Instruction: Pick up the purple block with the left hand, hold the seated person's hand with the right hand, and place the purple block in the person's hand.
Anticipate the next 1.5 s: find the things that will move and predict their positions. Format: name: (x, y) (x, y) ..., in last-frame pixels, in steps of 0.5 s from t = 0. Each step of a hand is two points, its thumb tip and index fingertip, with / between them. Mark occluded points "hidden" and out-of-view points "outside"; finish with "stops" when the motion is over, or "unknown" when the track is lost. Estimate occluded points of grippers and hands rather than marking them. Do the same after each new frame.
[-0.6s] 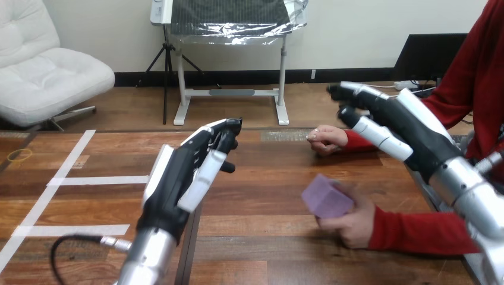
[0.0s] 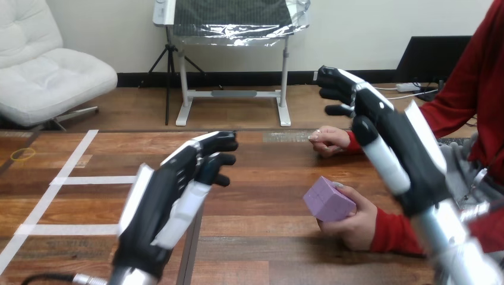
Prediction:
left robot hand: (217, 157)/(235, 137) (195, 177)/(218, 141) (183, 182)/(208, 137) (179, 179)/(203, 131)
right robot hand: (359, 120)/(320, 72) (359, 161)/(312, 99) (355, 189)/(307, 127) (358, 196)/(308, 134)

